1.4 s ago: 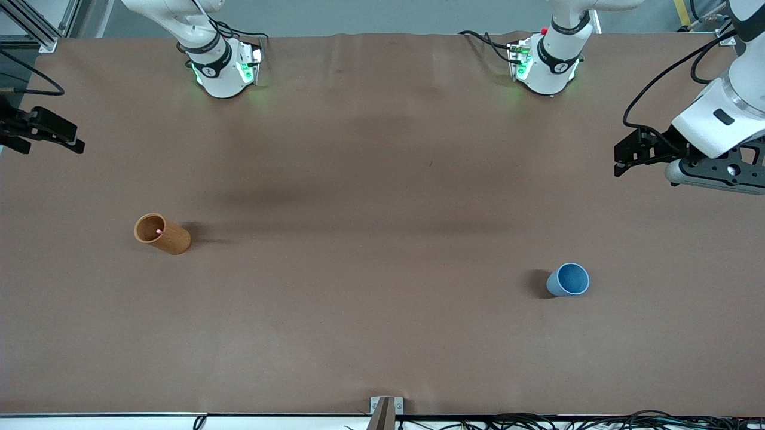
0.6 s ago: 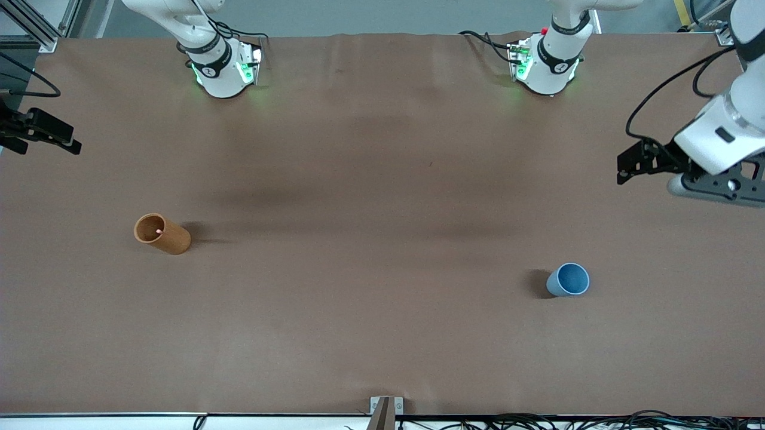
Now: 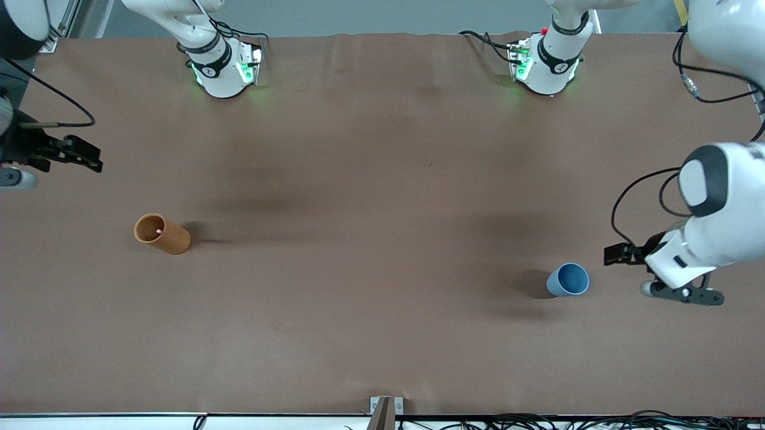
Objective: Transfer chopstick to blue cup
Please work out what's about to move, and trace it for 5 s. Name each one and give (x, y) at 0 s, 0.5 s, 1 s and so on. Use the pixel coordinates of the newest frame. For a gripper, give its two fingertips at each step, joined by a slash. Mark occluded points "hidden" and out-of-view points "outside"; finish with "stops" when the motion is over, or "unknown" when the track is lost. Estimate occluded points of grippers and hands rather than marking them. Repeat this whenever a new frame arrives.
blue cup: (568, 281) (568, 281) (568, 281) (564, 275) (463, 228) (411, 207) stops
pink chopstick: (165, 235) (165, 235) (165, 235) hidden hidden hidden hidden hidden (124, 201) (150, 199) (199, 197)
robot's left gripper: (607, 262)/(647, 268) (572, 276)/(606, 280) (575, 279)/(590, 281) (580, 278)/(582, 278) (481, 230)/(482, 230) (414, 202)/(416, 202) (418, 206)/(420, 206) (418, 206)/(423, 206) (415, 210)/(434, 209) (485, 219)/(528, 214) (566, 191)/(615, 197)
robot's right gripper: (52, 167)/(100, 168) (95, 196)/(136, 196) (130, 215)/(164, 217) (145, 228)/(169, 230) (141, 233)/(160, 234) (144, 237)/(158, 238) (148, 238)/(153, 238) (134, 236)/(139, 236) (102, 206)/(108, 206) (90, 184)/(95, 184) (176, 185)/(181, 185)

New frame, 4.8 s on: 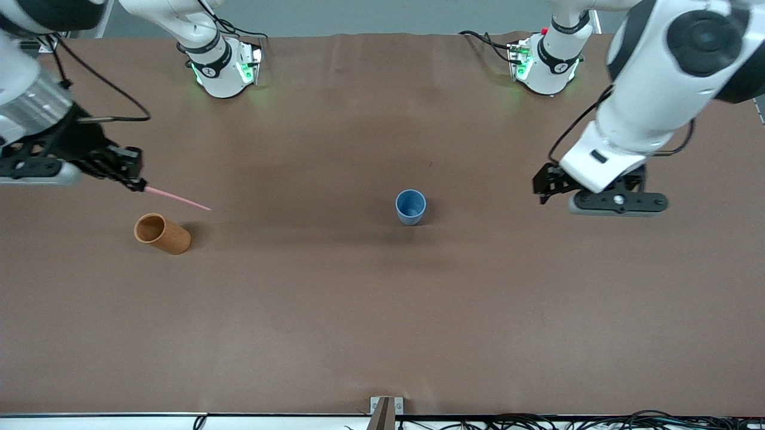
pink chopstick: (176, 198) (249, 193) (322, 188) (396, 183) (396, 189) (397, 196) stops
robot's left gripper: (542, 200)/(590, 202) (613, 164)/(666, 173) (622, 157)/(676, 165) (631, 157)/(685, 166) (634, 156)/(689, 165) (632, 157)/(687, 165) stops
robot's right gripper: (139, 187)/(144, 187) (274, 172)/(279, 172) (364, 163)/(368, 163) (380, 168)/(384, 168) (391, 174)/(396, 174) (395, 178)/(403, 178) (352, 191)/(389, 195) (223, 185)/(265, 192) (94, 183)/(138, 191) (4, 165)/(53, 173) outside/(50, 145)

